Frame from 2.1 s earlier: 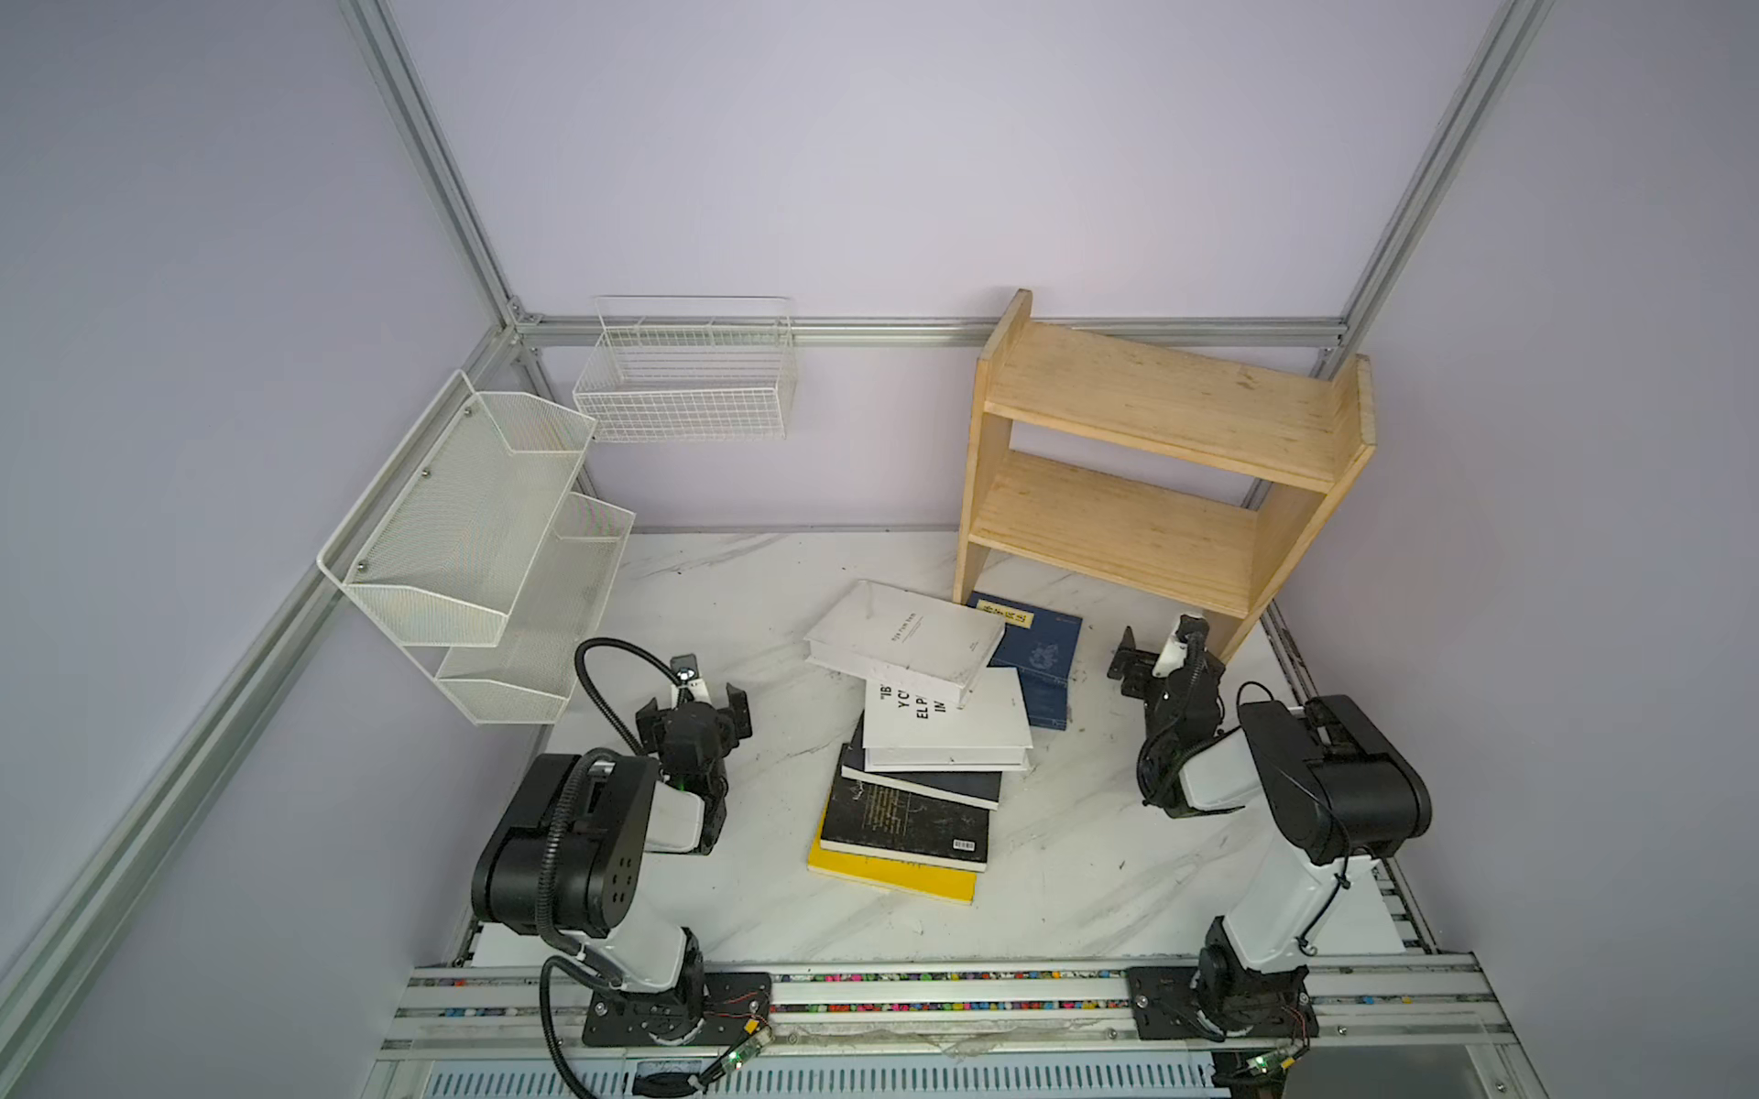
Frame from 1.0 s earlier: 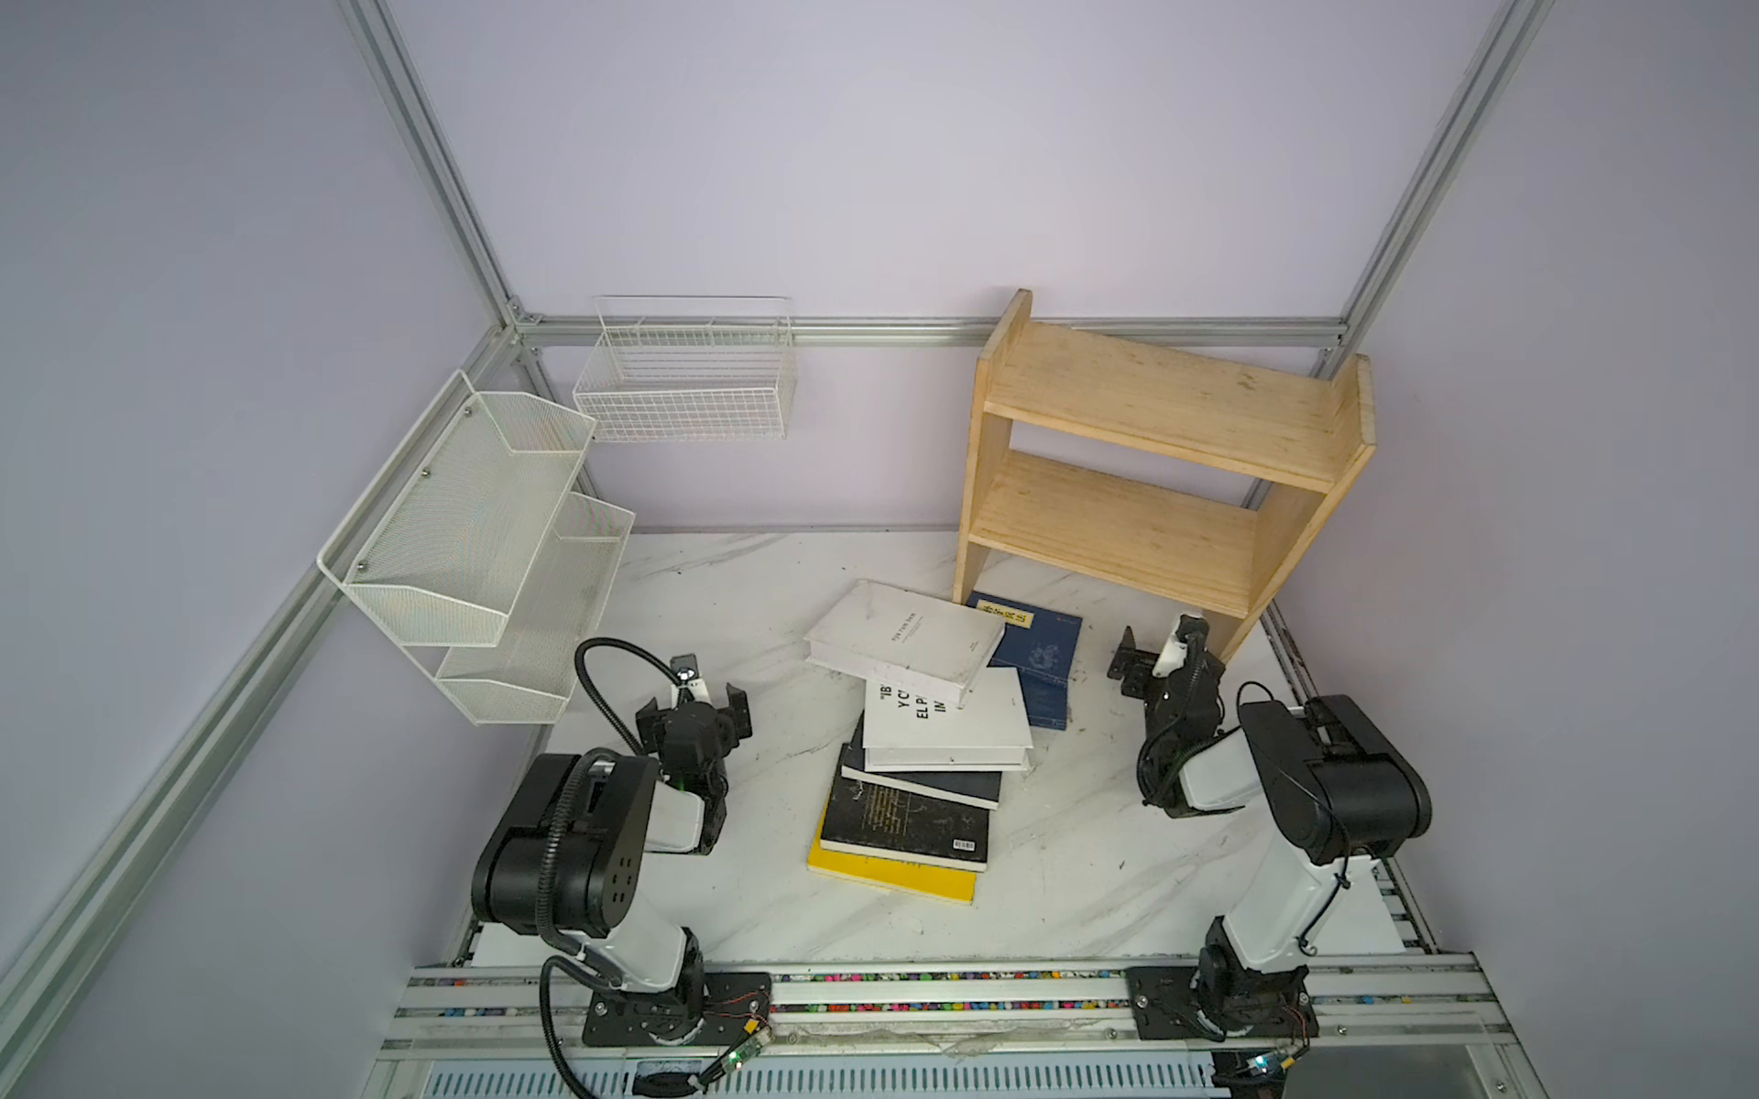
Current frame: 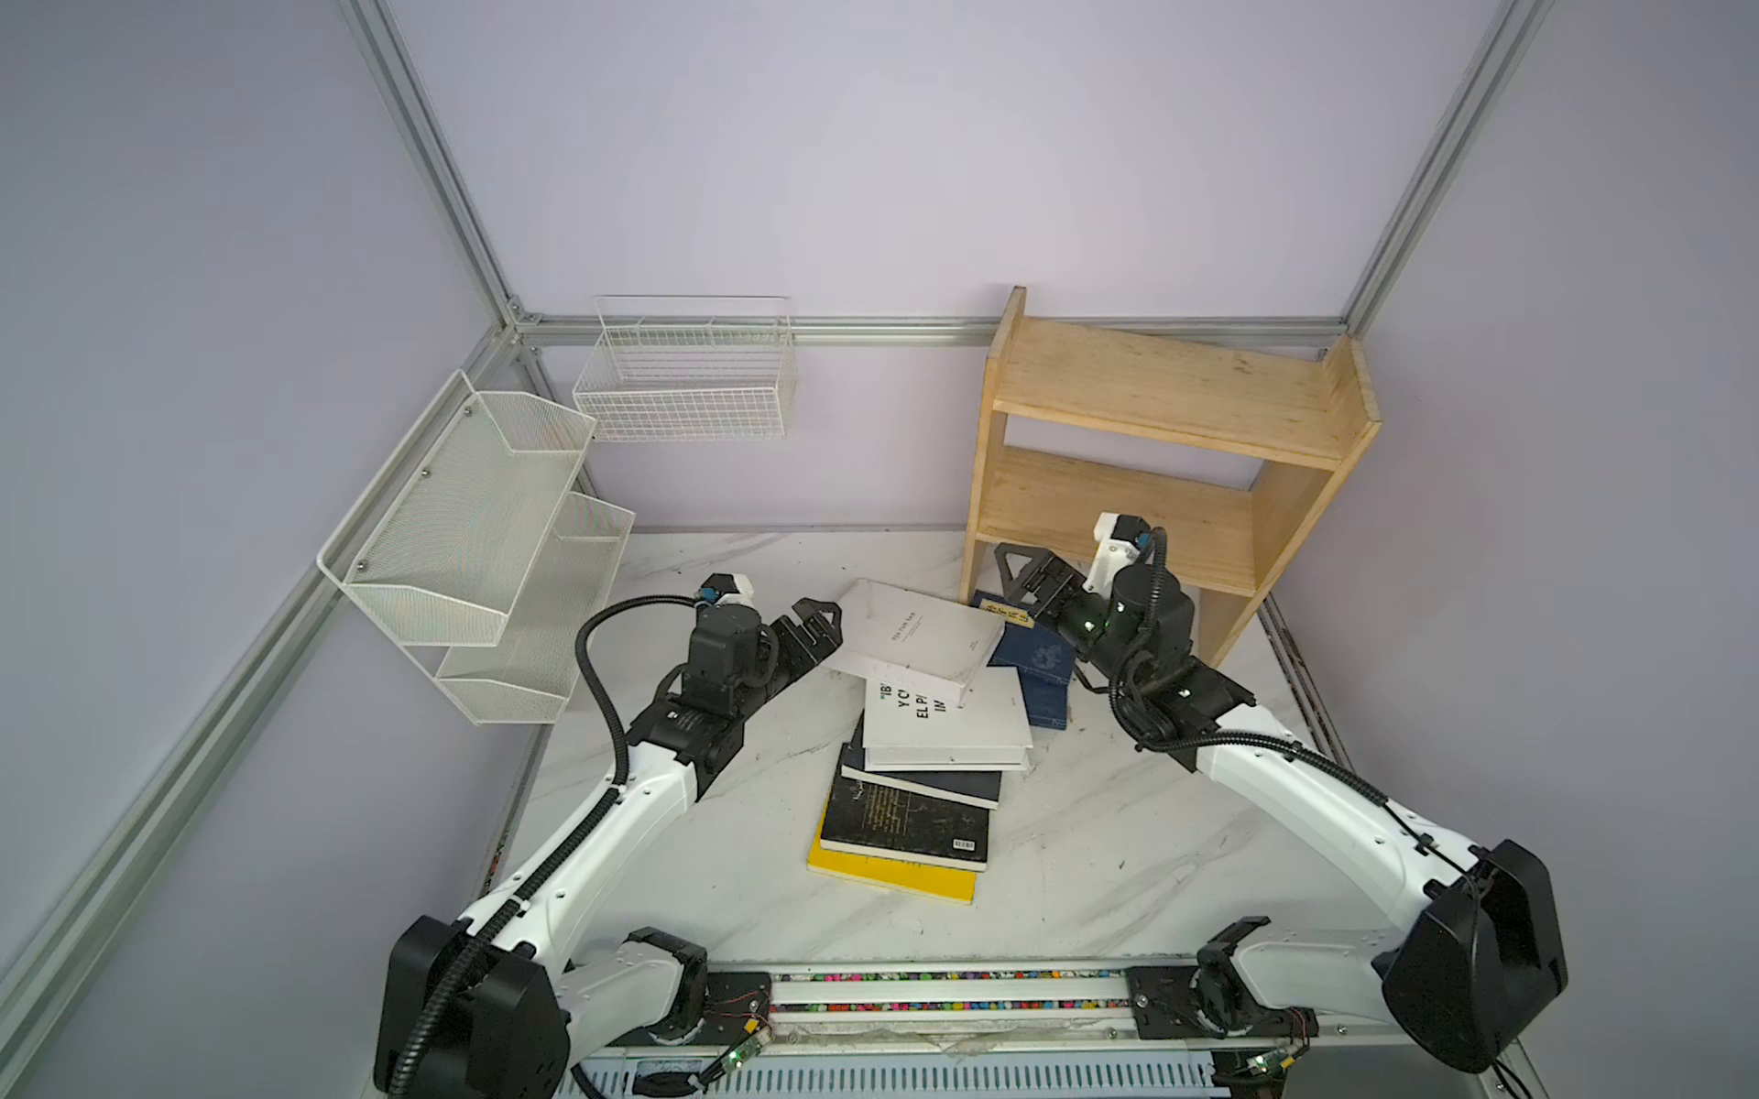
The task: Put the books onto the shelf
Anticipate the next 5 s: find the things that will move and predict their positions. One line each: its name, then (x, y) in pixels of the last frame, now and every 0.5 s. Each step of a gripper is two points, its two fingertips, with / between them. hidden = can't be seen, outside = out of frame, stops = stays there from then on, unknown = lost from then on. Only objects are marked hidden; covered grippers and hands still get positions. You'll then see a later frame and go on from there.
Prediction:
white book with cover photo: (904, 637) (904, 637) (905, 634) (908, 629) (911, 629) (896, 631) (858, 643) (838, 678) (841, 674) (849, 659) (858, 662)
robot's left gripper: (787, 648)/(835, 610) (798, 674)/(826, 620) (820, 693)/(843, 637) (849, 665)/(864, 613) (863, 636)/(871, 606) (864, 616)/(872, 595) (798, 628)/(811, 606) (795, 652)/(809, 631) (794, 654)/(809, 632) (811, 637)/(825, 614) (823, 639)/(837, 616)
robot's right gripper: (1004, 548)/(1044, 577) (995, 537)/(1049, 560) (978, 584)/(1035, 600) (942, 622)/(997, 631) (932, 613)/(987, 619) (931, 604)/(987, 606) (908, 625)/(974, 601) (903, 717)/(972, 662) (886, 788)/(941, 717) (849, 770)/(902, 700) (850, 734)/(888, 690)

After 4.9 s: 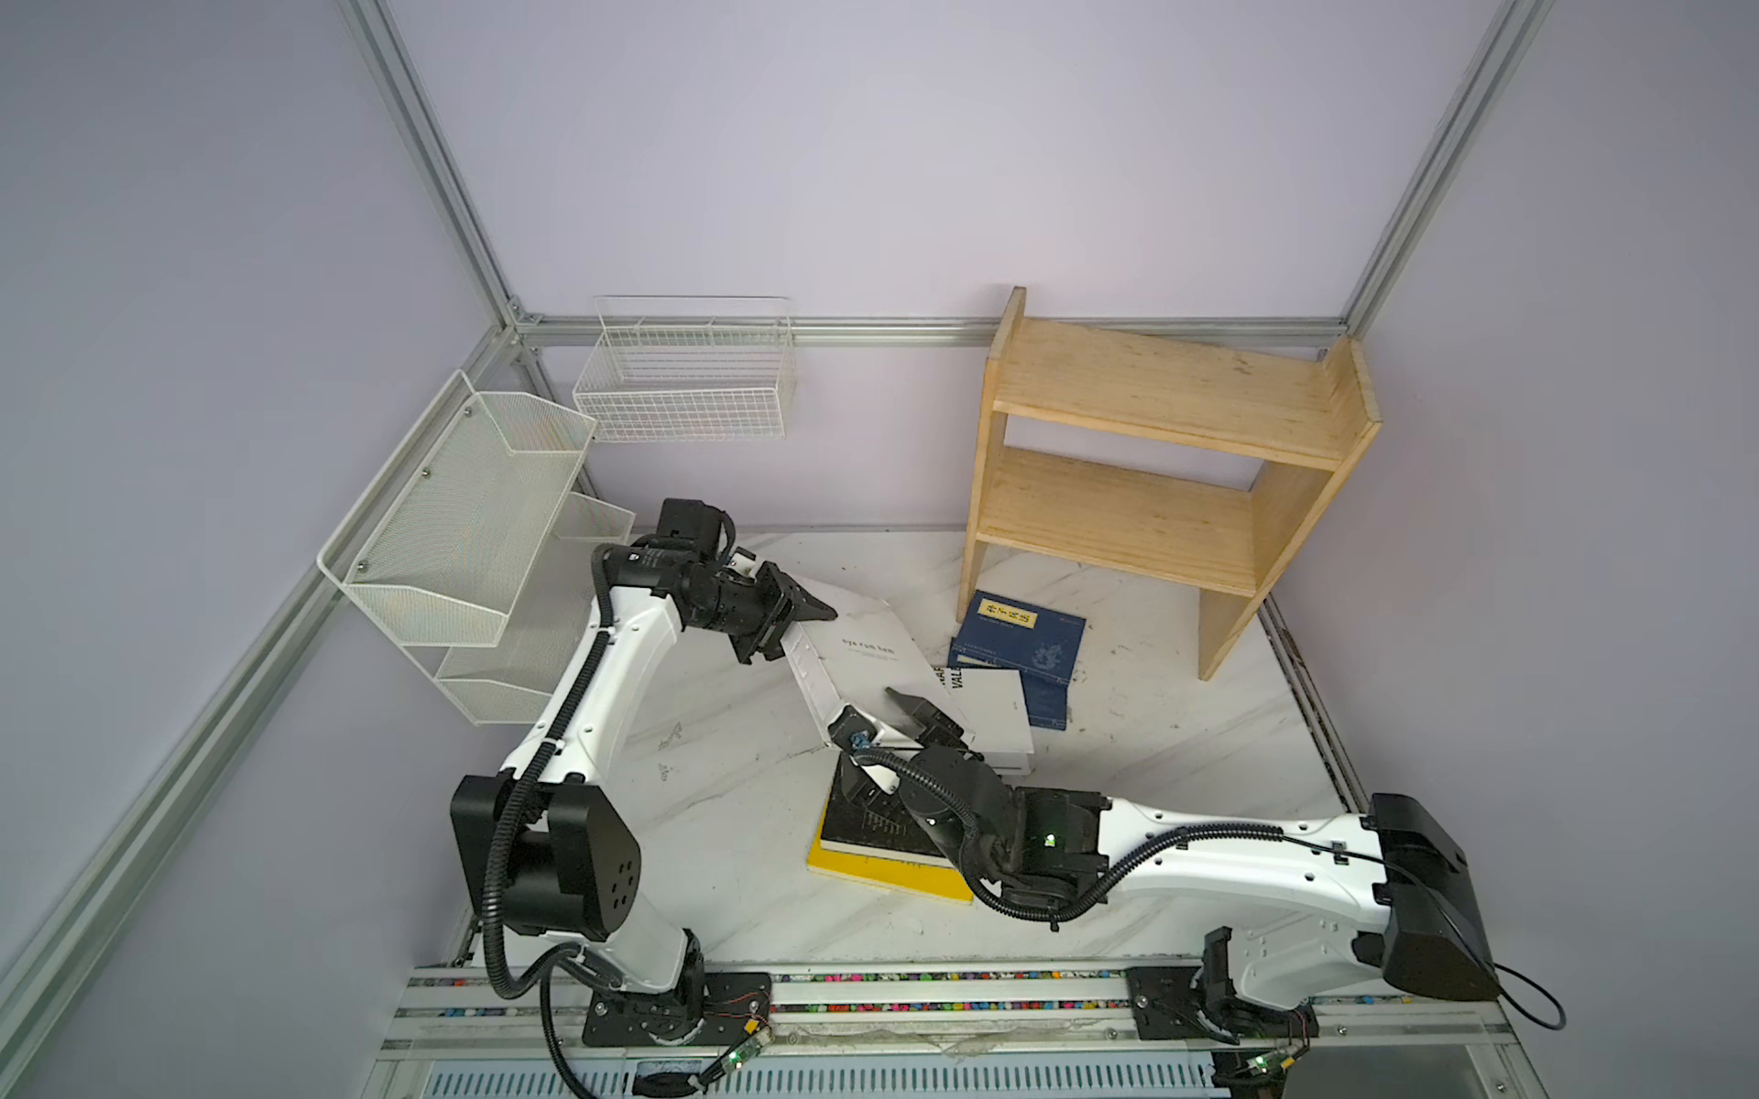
white book with cover photo: (860, 659) (849, 670) (926, 596) (994, 550) (1000, 568) (1008, 576) (1035, 583) (1085, 556) (1080, 522) (1080, 506) (1083, 500)
robot's left gripper: (821, 638)/(835, 615) (821, 645)/(844, 606) (800, 606)/(833, 561) (852, 626)/(889, 592) (916, 600)/(946, 570) (942, 594)/(959, 575) (975, 608)/(986, 595) (1035, 561)/(1046, 546) (1033, 532)/(1044, 517) (1028, 520)/(1042, 498) (1021, 513)/(1040, 481)
robot's right gripper: (846, 743)/(890, 691) (862, 719)/(886, 693) (944, 610)/(969, 602) (1055, 542)/(1063, 552) (1074, 564)/(1073, 578) (1083, 579)/(1079, 595) (1114, 572)/(1099, 623) (1160, 547)/(1175, 599) (1174, 533)/(1208, 581) (1147, 535)/(1179, 577) (1136, 528)/(1168, 566)

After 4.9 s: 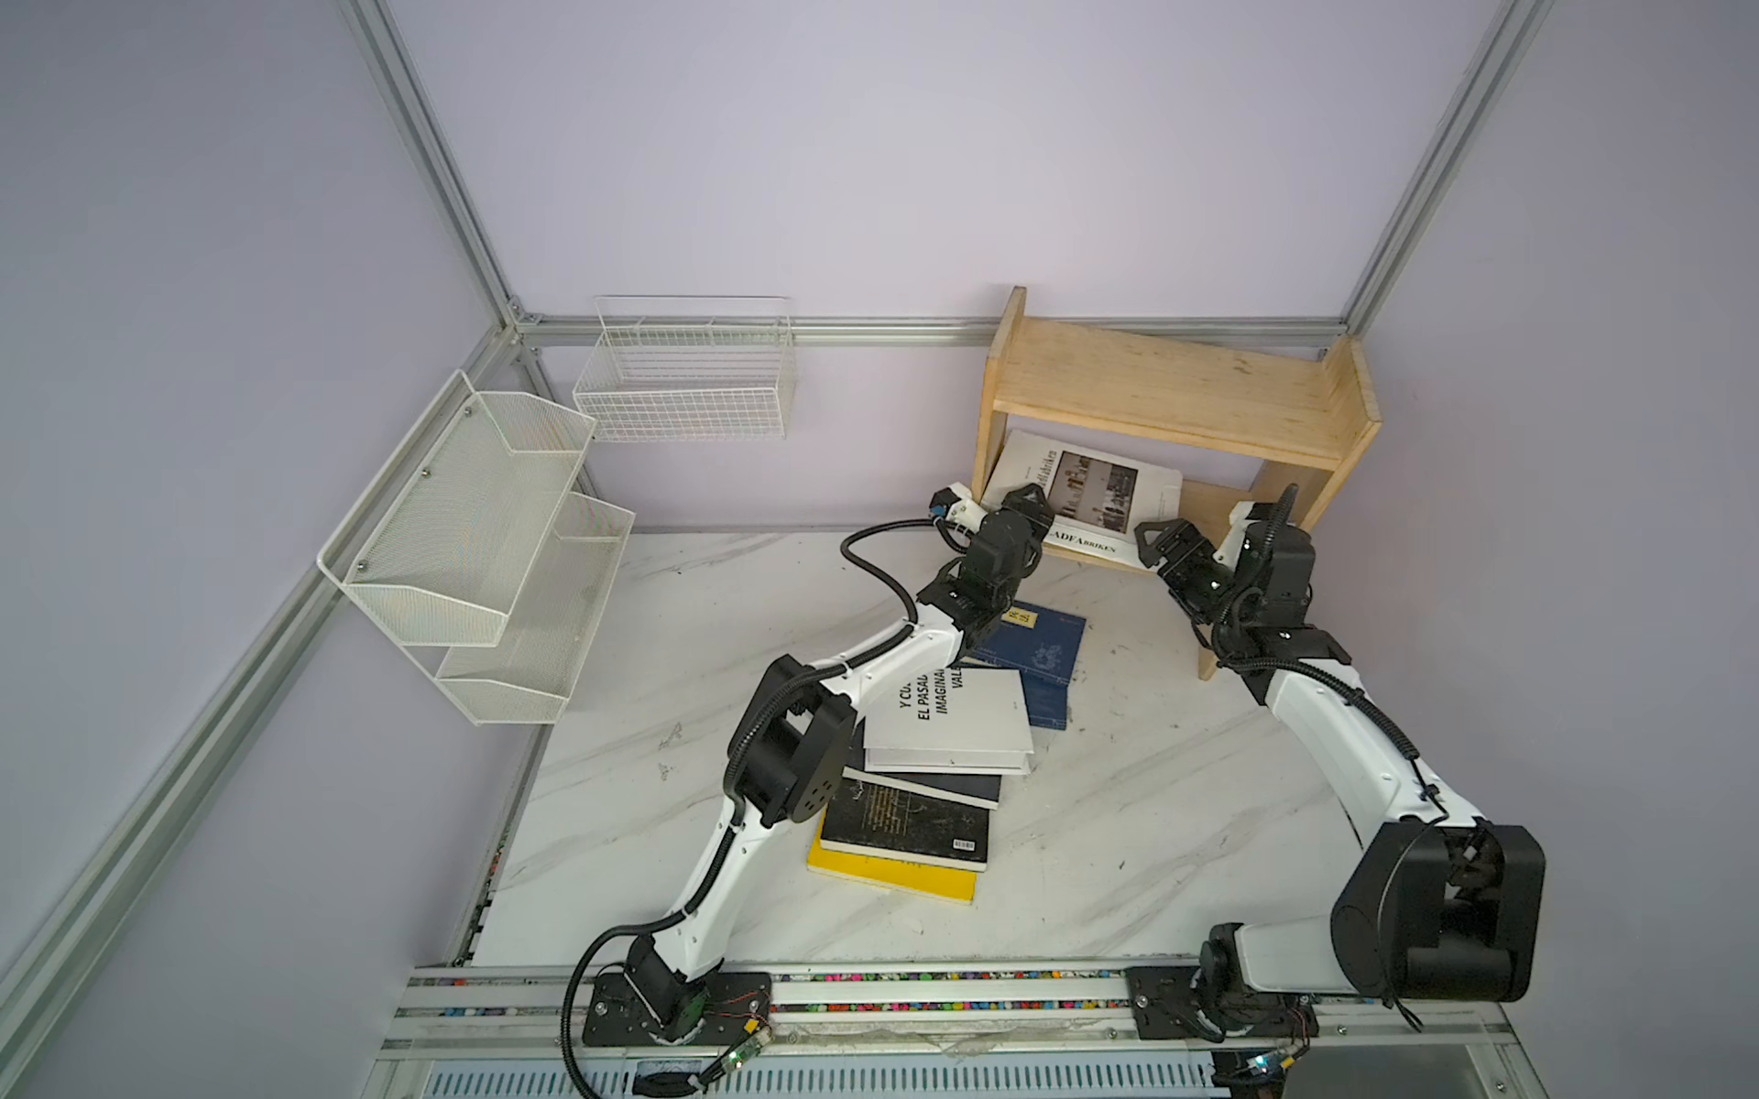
robot's left gripper: (1022, 511)/(1038, 485) (1017, 526)/(1044, 476) (965, 570)/(1005, 524) (933, 569)/(994, 562) (936, 579)/(988, 576) (939, 557)/(987, 550) (940, 547)/(986, 537) (919, 562)/(975, 548) (861, 648)/(923, 628) (857, 721)/(914, 694) (872, 726)/(927, 700)
robot's right gripper: (1140, 529)/(1172, 567) (1134, 523)/(1167, 559) (1136, 520)/(1169, 556) (1136, 512)/(1169, 546) (1131, 514)/(1161, 545) (1132, 501)/(1159, 531) (1126, 493)/(1153, 522) (1125, 491)/(1163, 528) (1137, 552)/(1181, 581) (1047, 706)/(1085, 735) (1015, 725)/(1044, 758)

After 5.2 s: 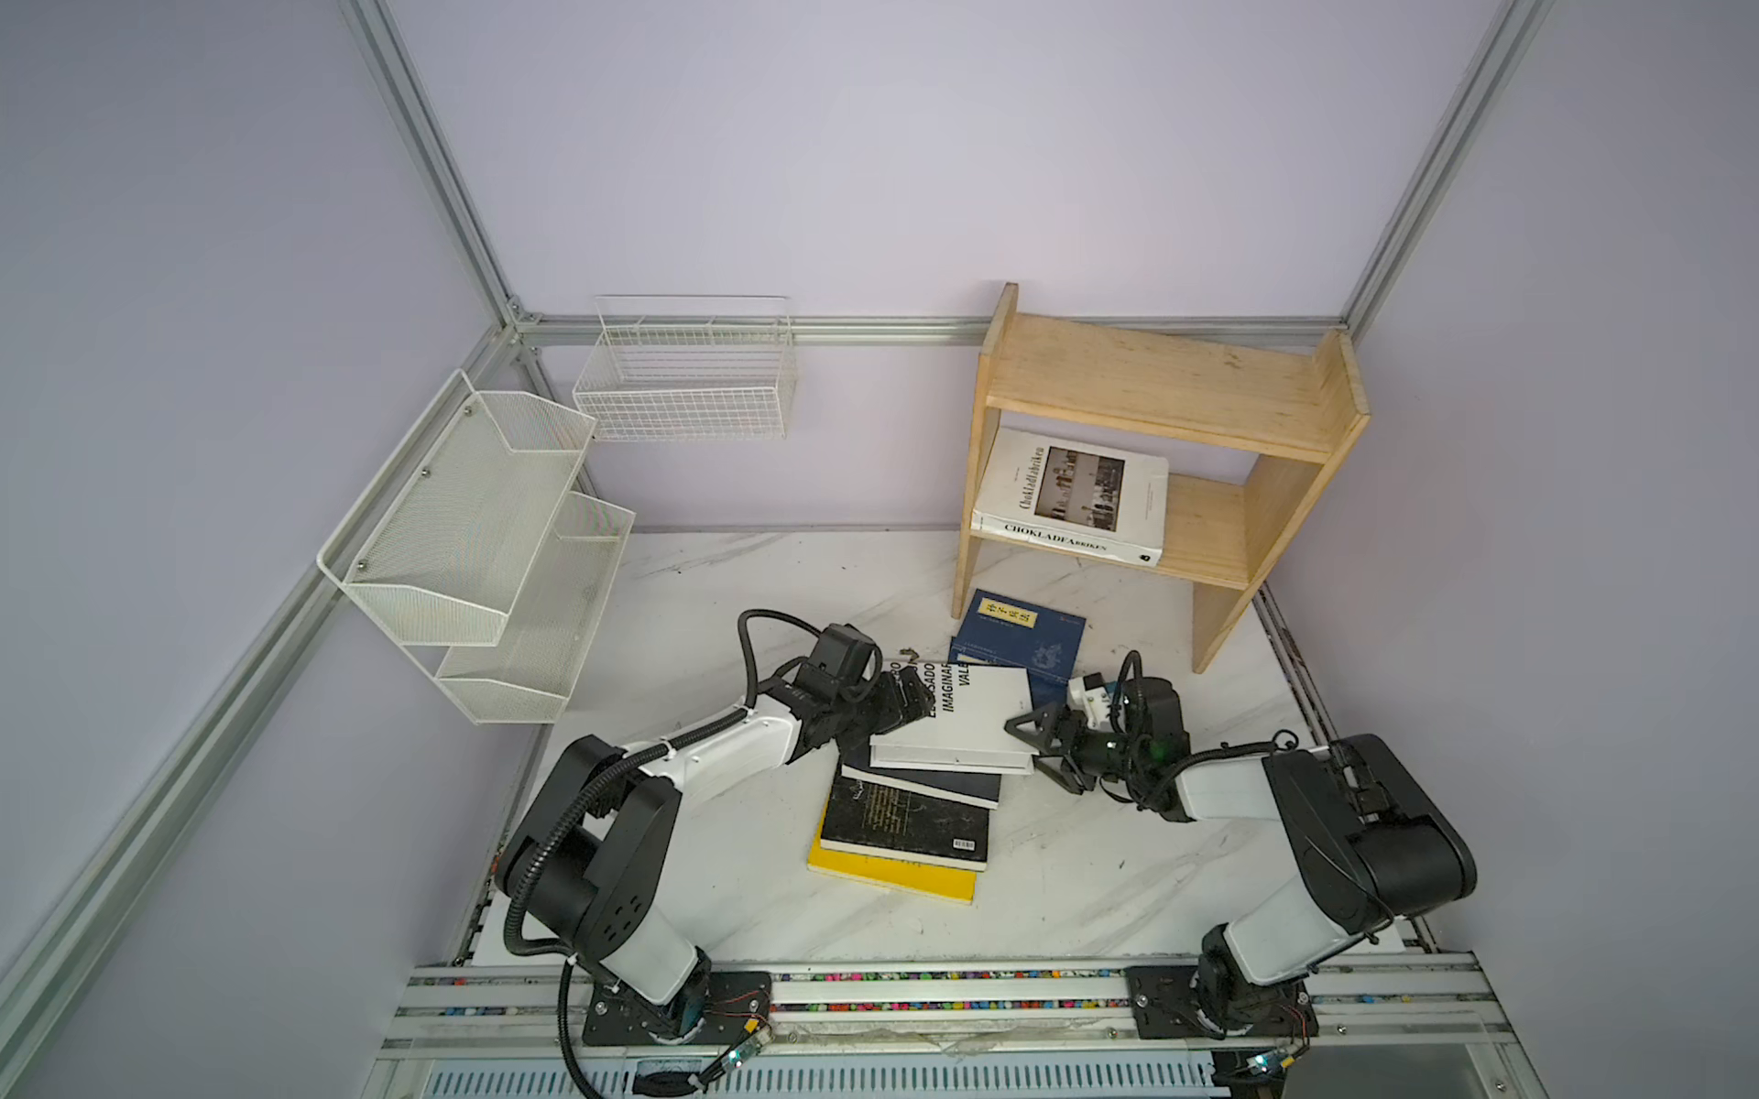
white book with bold black text: (951, 717) (967, 709) (994, 657) (985, 657) (946, 700) (912, 735) (900, 742) (891, 751) (889, 753) (893, 719) (899, 640)
robot's left gripper: (877, 726)/(932, 701) (897, 732)/(950, 709) (882, 699)/(925, 658) (897, 699)/(907, 632) (863, 772)/(856, 698) (839, 784)/(832, 711) (846, 749)/(849, 679) (856, 749)/(868, 688) (862, 756)/(875, 710) (866, 743)/(874, 715) (864, 643)/(871, 619)
robot's right gripper: (1008, 729)/(1028, 759) (1009, 717)/(1022, 738) (1040, 656)/(1058, 665) (961, 681)/(991, 664) (938, 729)/(964, 703) (923, 770)/(945, 739) (915, 787)/(935, 755) (906, 808)/(923, 772) (899, 819)/(917, 778) (895, 829)/(927, 771) (918, 703)/(989, 666)

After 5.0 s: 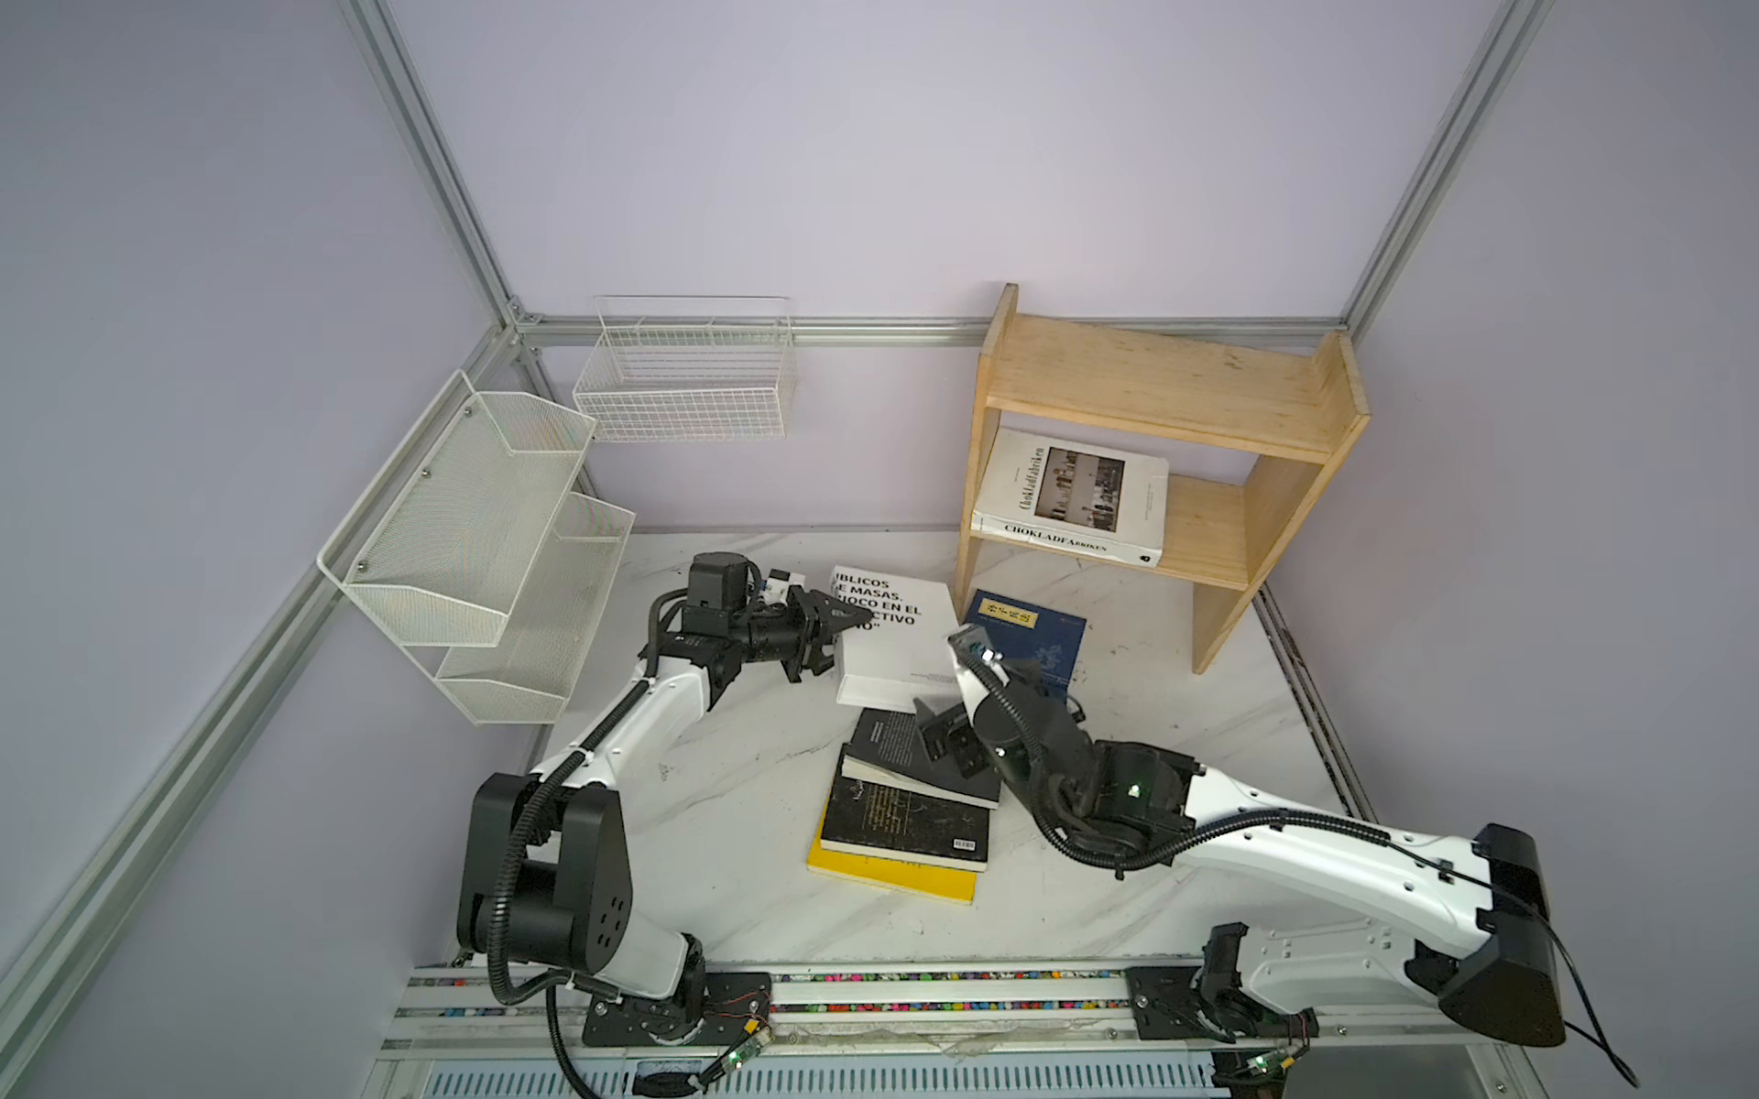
white book with bold black text: (899, 640) (866, 541) (892, 505) (913, 472) (932, 473) (959, 486) (973, 503) (967, 511) (1020, 503) (1034, 547) (1050, 552)
robot's left gripper: (864, 642)/(870, 618) (837, 551)/(846, 529) (863, 500)/(875, 482) (888, 490)/(898, 473) (895, 490)/(909, 461) (869, 505)/(878, 461) (896, 520)/(903, 488) (899, 507)/(903, 492) (943, 498)/(946, 484) (963, 546)/(968, 528) (944, 570)/(964, 526)
robot's right gripper: (918, 701)/(989, 665) (961, 544)/(1002, 571) (939, 540)/(940, 569) (938, 533)/(930, 557) (956, 521)/(949, 536) (1021, 532)/(1015, 547) (1030, 552)/(1023, 568) (1028, 560)/(1021, 589) (1068, 563)/(1056, 594) (1088, 594)/(1079, 612) (1098, 590)/(1093, 609)

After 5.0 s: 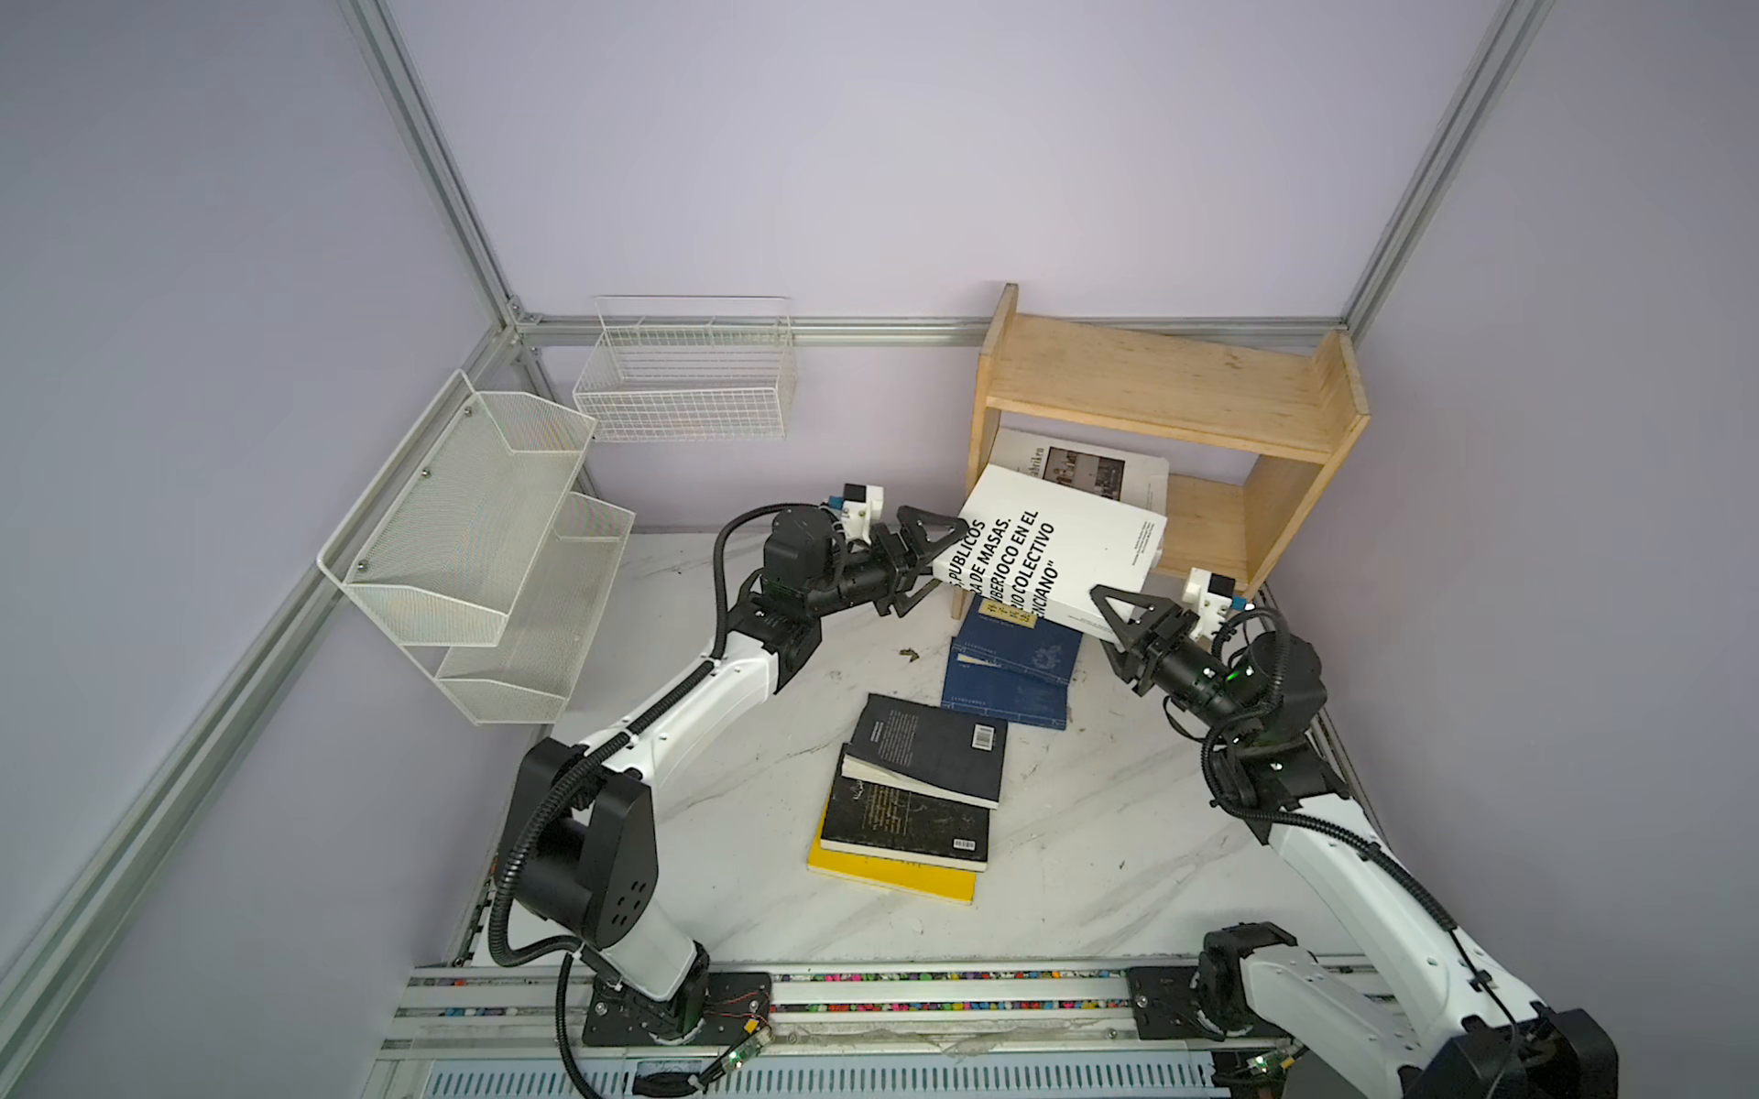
white book with bold black text: (1050, 552) (1091, 500) (1077, 489) (1072, 482) stops
robot's left gripper: (944, 570)/(964, 526) (872, 551)/(894, 507) (870, 567)/(904, 532) (883, 546)/(917, 513) (909, 530)/(945, 499) (952, 519)/(998, 496) (944, 512)/(998, 489) stops
robot's right gripper: (1098, 590)/(1093, 609) (1136, 534)/(1134, 553) (1122, 504)/(1124, 523) (1117, 500)/(1119, 519) (1115, 496)/(1116, 516) (1113, 500)/(1115, 519) (1113, 498)/(1116, 523) (1125, 491)/(1141, 525) (1134, 499)/(1152, 523) (1127, 493)/(1142, 512) (1120, 490)/(1137, 511)

